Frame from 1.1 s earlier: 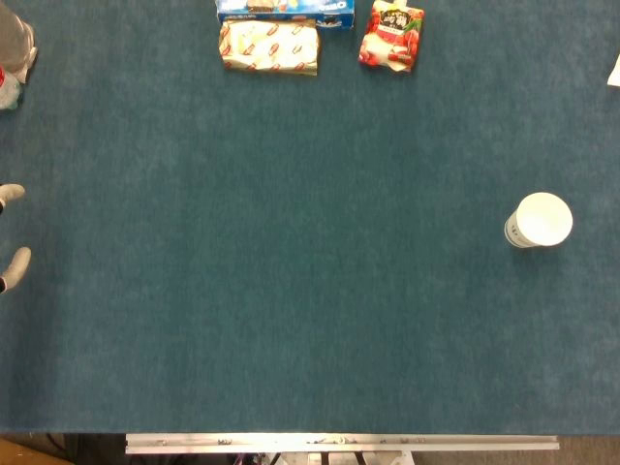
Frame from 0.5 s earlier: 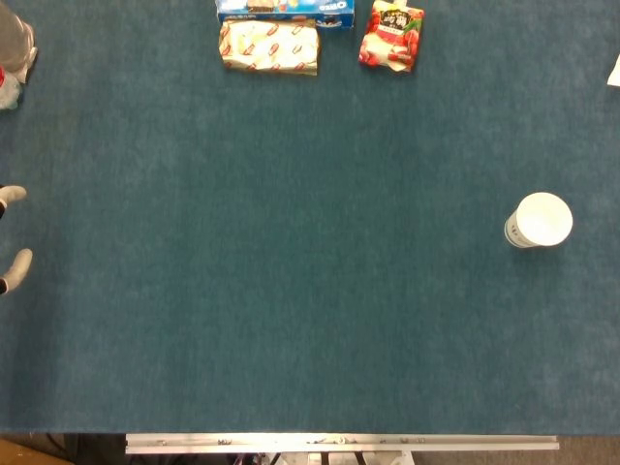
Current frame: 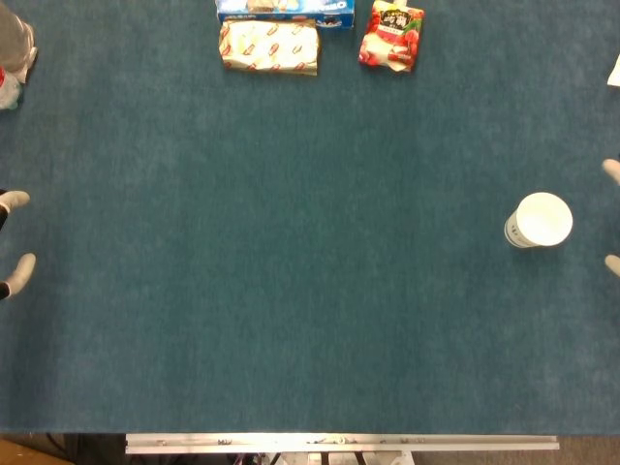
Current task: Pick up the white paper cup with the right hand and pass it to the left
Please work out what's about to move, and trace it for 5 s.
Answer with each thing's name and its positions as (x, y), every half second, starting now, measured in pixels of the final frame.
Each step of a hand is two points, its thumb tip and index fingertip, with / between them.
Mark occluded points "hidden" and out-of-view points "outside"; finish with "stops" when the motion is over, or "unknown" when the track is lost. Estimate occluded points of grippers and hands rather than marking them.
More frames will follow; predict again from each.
white paper cup: (539, 220) (539, 220) (539, 220) (539, 220) (539, 221) (541, 224) (540, 228) (523, 214) (488, 202) (445, 208) (401, 224)
left robot hand: (31, 256)/(27, 198) (29, 259)/(25, 201) (31, 260)/(27, 202) (31, 262)/(26, 204) (31, 263)/(27, 206) (34, 264)/(29, 206) (40, 264)/(36, 207) (108, 264)/(105, 203) (211, 271)/(210, 206) (287, 279)/(287, 206) (325, 279)/(323, 192)
right robot hand: (607, 259)/(605, 164) (556, 251)/(539, 161) (548, 260)/(527, 173) (535, 258)/(515, 181) (532, 254)/(516, 191) (538, 252)/(527, 200) (534, 253)/(530, 208) (517, 239)/(515, 193) (485, 230)/(483, 181) (444, 237)/(439, 188) (403, 253)/(394, 204)

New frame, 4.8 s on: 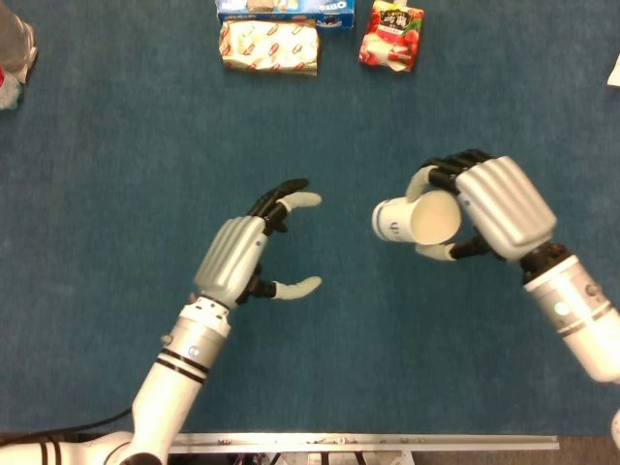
white paper cup: (417, 218) (378, 232) (351, 240) (341, 246) (334, 249) (334, 248) (332, 249) (331, 255) stops
left robot hand: (319, 280)/(319, 200) (333, 278)/(329, 181) (343, 282)/(340, 183) (347, 283)/(344, 186) (348, 284)/(340, 196) (348, 284)/(332, 207) (345, 280)/(325, 216) (345, 283)/(325, 222) (342, 282)/(321, 221) stops
right robot hand: (418, 248)/(410, 199) (381, 262)/(370, 213) (356, 270)/(343, 223) (345, 275)/(332, 229) (340, 278)/(325, 232) (339, 278)/(325, 232) (337, 278)/(324, 232) (338, 280)/(325, 233) (336, 281)/(324, 236) stops

